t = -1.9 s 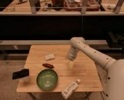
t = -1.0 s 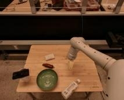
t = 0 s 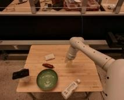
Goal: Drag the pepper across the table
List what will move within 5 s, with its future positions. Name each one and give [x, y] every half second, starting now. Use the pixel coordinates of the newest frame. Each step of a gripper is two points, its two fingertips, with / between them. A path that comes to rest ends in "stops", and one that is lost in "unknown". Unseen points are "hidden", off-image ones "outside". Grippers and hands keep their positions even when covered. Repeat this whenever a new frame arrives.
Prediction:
robot's right gripper: [67, 69]/[65, 63] [66, 67]/[64, 62] [65, 67]/[63, 62] [65, 66]/[63, 61] [63, 65]/[61, 59] [64, 65]/[62, 60] [62, 65]/[60, 60] [62, 65]/[60, 60] [61, 66]/[59, 60] [61, 65]/[59, 60] [59, 66]/[57, 61]

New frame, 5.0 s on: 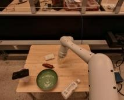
robot's right gripper: [59, 66]/[57, 61] [58, 64]/[57, 61] [58, 64]/[57, 61] [57, 65]/[56, 63] [58, 66]/[55, 61] [56, 67]/[53, 59] [55, 67]/[51, 57] [53, 66]/[49, 58] [52, 67]/[48, 60] [50, 67]/[46, 60] [50, 68]/[46, 61]

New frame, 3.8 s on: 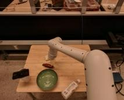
dark red pepper: [48, 66] [48, 66] [48, 66] [48, 66] [48, 66] [48, 66] [48, 66] [48, 66] [48, 66] [48, 66] [51, 64]
robot's right gripper: [52, 66]/[49, 59] [51, 67]/[47, 60] [50, 67]/[46, 61] [50, 68]/[46, 62] [50, 68]/[46, 62] [50, 67]/[48, 63] [51, 67]/[48, 63] [51, 67]/[48, 63] [52, 67]/[50, 63] [52, 67]/[50, 64] [54, 63]/[53, 62]

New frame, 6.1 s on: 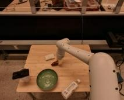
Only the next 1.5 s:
dark red pepper: [56, 63] [60, 63] [64, 63] [67, 63]
robot's right gripper: [58, 62]/[57, 62] [62, 62]/[62, 61] [66, 62]/[66, 61] [70, 63]/[69, 62]

